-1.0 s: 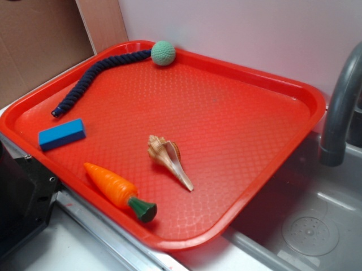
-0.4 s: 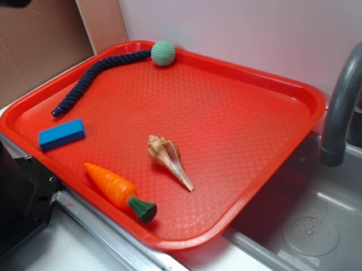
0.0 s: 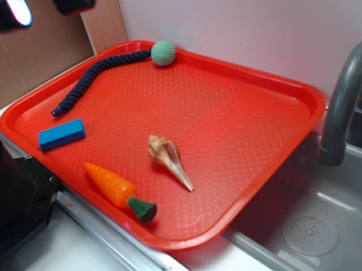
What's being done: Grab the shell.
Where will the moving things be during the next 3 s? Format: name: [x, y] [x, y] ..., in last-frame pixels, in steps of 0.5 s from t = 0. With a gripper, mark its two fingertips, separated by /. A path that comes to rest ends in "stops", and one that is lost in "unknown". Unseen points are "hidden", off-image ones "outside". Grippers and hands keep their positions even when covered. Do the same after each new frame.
tan spiral seashell: [168, 158] [168, 158] [169, 158] [171, 159] [176, 164] [149, 123] [111, 9]
robot's right gripper: [32, 31]/[82, 15] [85, 75]/[138, 51] [133, 123]/[183, 103] [153, 165]/[202, 151] [157, 175]/[200, 163] [137, 137]/[175, 127] [100, 20]/[139, 12]

